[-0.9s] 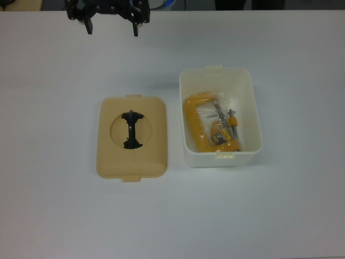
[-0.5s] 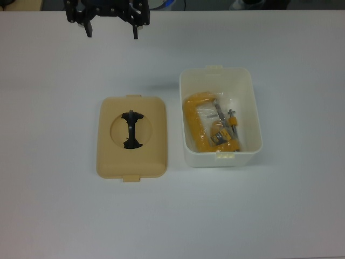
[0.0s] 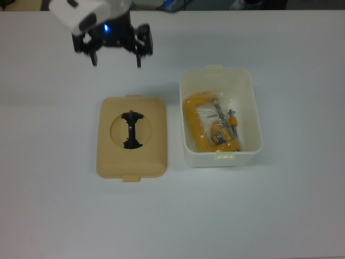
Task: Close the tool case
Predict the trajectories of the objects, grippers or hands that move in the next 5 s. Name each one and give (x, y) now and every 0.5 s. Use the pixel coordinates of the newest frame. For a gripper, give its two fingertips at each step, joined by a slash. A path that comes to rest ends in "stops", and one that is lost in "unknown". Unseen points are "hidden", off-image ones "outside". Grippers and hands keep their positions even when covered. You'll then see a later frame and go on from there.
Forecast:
tan tool case lid with black handle: (132, 138) (132, 138) (132, 138) (132, 138) (133, 138) (133, 138) (128, 129) (128, 110) (159, 106) (196, 103) (215, 102)
gripper: (97, 65)/(137, 66) (114, 102)/(150, 103) (112, 117)/(146, 118) (112, 122)/(144, 124) (124, 128)/(141, 129) (134, 128)/(137, 129) (126, 117)/(130, 117) (123, 90)/(127, 91) (153, 90)/(158, 90) (195, 85)/(199, 85) (216, 86)/(220, 85)

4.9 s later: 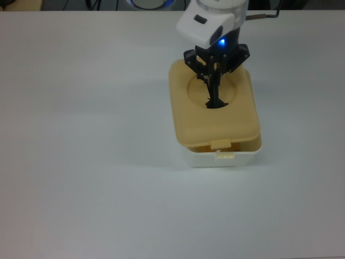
gripper: (212, 84)/(216, 84) (217, 91)/(222, 90) (203, 91)/(230, 90) (198, 82)/(235, 80) (174, 60)/(214, 59) (120, 40)/(162, 40) (93, 23)/(135, 23) (91, 22)/(133, 23) (89, 21)/(131, 22) (93, 22)/(135, 22) (95, 22)/(137, 23)

